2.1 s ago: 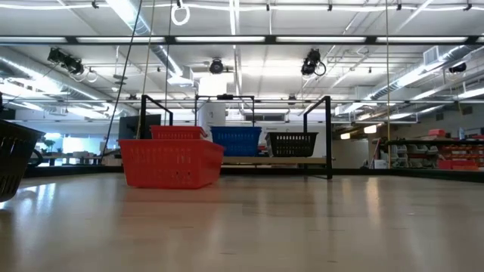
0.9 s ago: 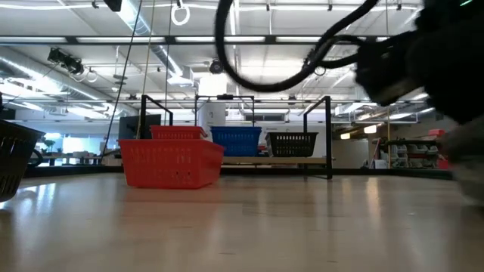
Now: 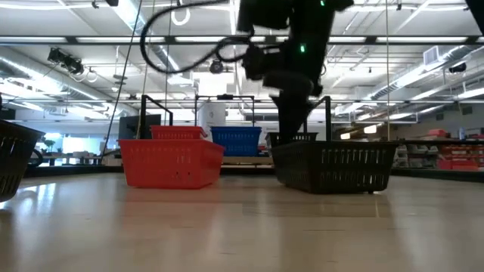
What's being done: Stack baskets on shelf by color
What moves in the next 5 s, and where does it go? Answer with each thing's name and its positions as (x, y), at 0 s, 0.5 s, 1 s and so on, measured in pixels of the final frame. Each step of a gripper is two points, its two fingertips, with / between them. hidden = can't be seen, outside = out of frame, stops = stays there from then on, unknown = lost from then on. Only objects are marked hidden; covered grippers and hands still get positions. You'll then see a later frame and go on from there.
black plastic basket: (334, 166) (334, 166) (334, 166) (334, 166) (310, 127) (288, 99) (281, 95) (284, 104) (288, 117) (291, 132) (291, 140)
robot's right gripper: (285, 146)/(288, 144) (346, 116)/(341, 119) (365, 150)/(352, 148) (363, 183)/(358, 180) (321, 148)/(321, 148) (283, 94)/(283, 94) (289, 100)/(289, 100) (289, 108)/(289, 108) (290, 118)/(290, 118) (296, 132)/(296, 132) (296, 130)/(295, 129)

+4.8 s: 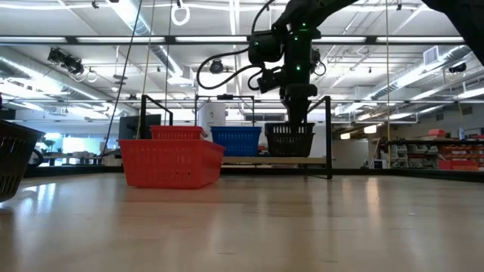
red plastic basket: (172, 163) (172, 163) (172, 163) (172, 163) (172, 163) (172, 163) (173, 163) (177, 162) (197, 114) (192, 82) (182, 91)
robot's left gripper: outside outside outside (151, 47)/(147, 35) (158, 74)/(149, 65) (141, 121)/(126, 113) (155, 158)/(141, 160) (163, 149)/(162, 149) (190, 95)/(190, 95) (183, 64)/(183, 64) (184, 68)/(184, 68)
robot's right gripper: (294, 132)/(293, 132) (292, 99)/(292, 100) (277, 102)/(277, 106) (263, 140)/(262, 141) (271, 142)/(271, 142) (275, 70)/(276, 72) (276, 65)/(277, 68) (276, 72)/(277, 73) (272, 76)/(274, 75) (276, 80)/(277, 79) (278, 84)/(279, 83)

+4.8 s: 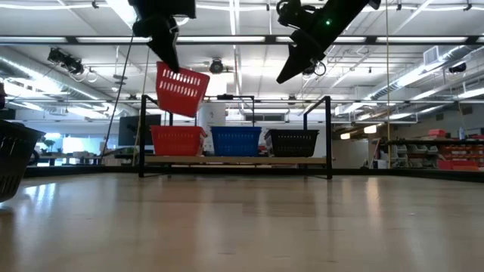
red plastic basket: (181, 89) (182, 94) (180, 105) (177, 120) (174, 135) stops
robot's left gripper: (178, 72)/(178, 72) (182, 73)/(181, 73) (181, 81)/(180, 81) (174, 113)/(174, 113) (171, 114)/(169, 114) (136, 91)/(138, 88) (63, 72)/(66, 68) outside outside outside outside
robot's right gripper: (278, 82)/(279, 81) (280, 91)/(282, 90) (280, 92)/(281, 91) (279, 91)/(281, 90) (279, 91)/(281, 90) (280, 92)/(281, 91) (276, 89)/(276, 89) stops

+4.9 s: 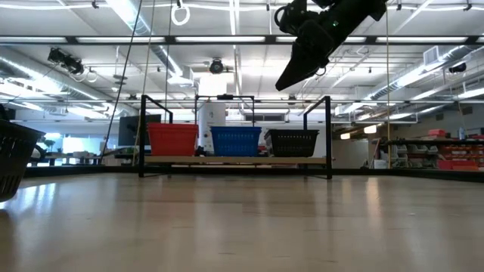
blue plastic basket: hidden hidden hidden (11, 121) (97, 75) (184, 71) (211, 86) (224, 104) (232, 119) (233, 130) (234, 138)
robot's left gripper: outside outside outside outside (62, 55)/(61, 55) (165, 61)/(164, 62) (218, 79)/(218, 79) (222, 110)/(222, 110) (220, 112)/(221, 112) (207, 90)/(207, 89) (126, 75)/(119, 71)
robot's right gripper: (277, 87)/(277, 89) (277, 87)/(277, 89) (277, 87)/(277, 89) (277, 87)/(277, 89) (285, 96)/(285, 95) (308, 110)/(309, 109) (321, 113)/(323, 113) (321, 119)/(323, 118) (320, 119)/(322, 117) (320, 119)/(322, 117) (316, 117)/(317, 115)

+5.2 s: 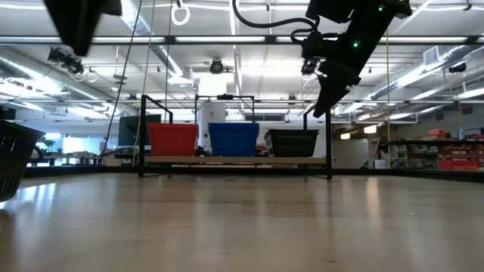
black plastic basket: (9, 159) (9, 159) (9, 159) (11, 159) (90, 132) (168, 105) (235, 88) (278, 83) (284, 97) (284, 114) (289, 136)
robot's left gripper: (83, 58)/(73, 48) outside outside outside outside (135, 131)/(134, 131) (250, 75)/(250, 75) (283, 94)/(283, 94) (283, 104)/(283, 104) (286, 112)/(286, 112) (288, 110)/(290, 110)
robot's right gripper: (315, 117)/(317, 115) (314, 116)/(315, 114) (312, 115)/(314, 114) (311, 115)/(313, 114) (309, 114)/(311, 113) (321, 100)/(321, 99) (334, 52)/(336, 55) (332, 49)/(335, 51) (330, 49)/(333, 50) stops

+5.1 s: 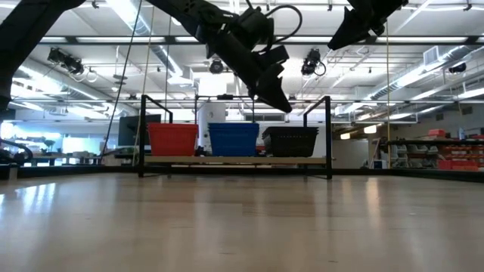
robot's left gripper: (288, 110)/(290, 109) (287, 58)/(288, 57) (229, 17)/(229, 17) (158, 25)/(158, 24) (131, 58)/(131, 58) (121, 71)/(121, 71) (122, 65)/(121, 65) (119, 63)/(118, 62) (121, 50)/(119, 49) stops
robot's right gripper: (329, 47)/(332, 49) (325, 52)/(328, 53) (316, 18)/(316, 23) (356, 24)/(354, 31) (371, 59)/(367, 64) (377, 66)/(372, 71) stops

